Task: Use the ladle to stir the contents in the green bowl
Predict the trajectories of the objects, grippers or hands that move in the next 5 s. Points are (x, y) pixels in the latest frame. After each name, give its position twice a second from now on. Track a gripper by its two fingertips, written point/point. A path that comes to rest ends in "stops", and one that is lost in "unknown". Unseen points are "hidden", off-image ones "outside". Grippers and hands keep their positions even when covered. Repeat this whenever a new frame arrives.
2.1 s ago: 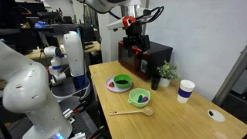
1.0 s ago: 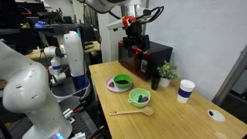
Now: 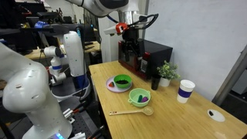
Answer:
gripper: (140, 64)/(129, 62) (121, 90)/(117, 82) (125, 98)/(124, 90) (125, 108)/(124, 98) (124, 114)/(124, 104) (123, 118)/(124, 108) (124, 115)/(124, 106) (127, 116)/(127, 107) (131, 113)/(131, 104) (133, 117)/(133, 106) (133, 116)/(133, 106)

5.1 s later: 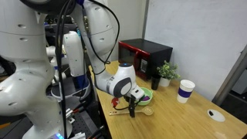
wooden ladle: (133, 112) (133, 112) (133, 112) (133, 112) (133, 113) (133, 115) (131, 110) (127, 98) (122, 87) (114, 74) (103, 64)
gripper: (133, 116)/(133, 105) (133, 115)/(132, 105) (133, 116)/(132, 106) (132, 118)/(132, 107) (133, 118)/(132, 111) (133, 118)/(133, 115) (132, 115)/(132, 113) (129, 104)/(128, 102) (127, 91)/(126, 89) (119, 76)/(117, 74) (108, 63)/(105, 62)

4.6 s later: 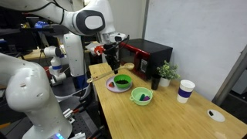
wooden ladle: (112, 72) (101, 62) (98, 66) (107, 67) (116, 68) (121, 68) (123, 68) (125, 68) (125, 68) (125, 66) (126, 63)
gripper: (117, 73)/(115, 72) (106, 62)/(103, 61) (102, 66)/(99, 66) (107, 71)/(104, 72) (117, 70)/(115, 72) (124, 68)/(121, 70) (126, 68)/(123, 69) (126, 68)/(123, 69) (126, 68)/(123, 69) (125, 68)/(123, 69) (129, 61)/(127, 63)

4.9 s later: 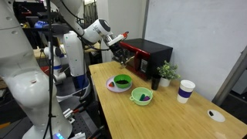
wooden ladle: (127, 63) (126, 64) (125, 65) (125, 68) (125, 70) (124, 74) (124, 74) (123, 75) (123, 76) (124, 75) (125, 75)
gripper: (128, 64)/(125, 65) (127, 62)/(125, 64) (125, 67)/(124, 68) (126, 70)/(125, 72) (126, 72)/(124, 74) (125, 74)/(123, 76) (125, 74)/(124, 76) (125, 74)/(124, 76) (124, 77)/(123, 79) (124, 77)/(123, 78) (127, 76)/(126, 78)

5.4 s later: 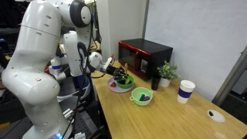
wooden ladle: (127, 75) (126, 74) (125, 73) (125, 73) (128, 74) (126, 74) (126, 72) (126, 70) (125, 66) (123, 61) (122, 59)
gripper: (128, 76)/(127, 77) (124, 74)/(124, 75) (123, 73)/(122, 75) (127, 75)/(126, 77) (130, 76)/(129, 78) (128, 74)/(127, 76) (124, 73)/(123, 75) (125, 72)/(124, 74) (126, 67)/(126, 69) (123, 60)/(124, 62) (123, 59)/(123, 61)

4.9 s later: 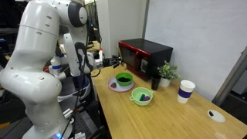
wooden ladle: (122, 59) (124, 59) (133, 62) (139, 67) (140, 76) (137, 82) (135, 80) (134, 81) (136, 81) (142, 83) (145, 88)
gripper: (123, 59)/(123, 61) (124, 59)/(125, 61) (134, 63)/(134, 65) (140, 68)/(139, 70) (142, 79)/(140, 81) (140, 86)/(137, 87) (140, 84)/(136, 85) (140, 83)/(136, 84) (137, 85)/(134, 85) (146, 87)/(143, 86) (148, 91)/(146, 90)

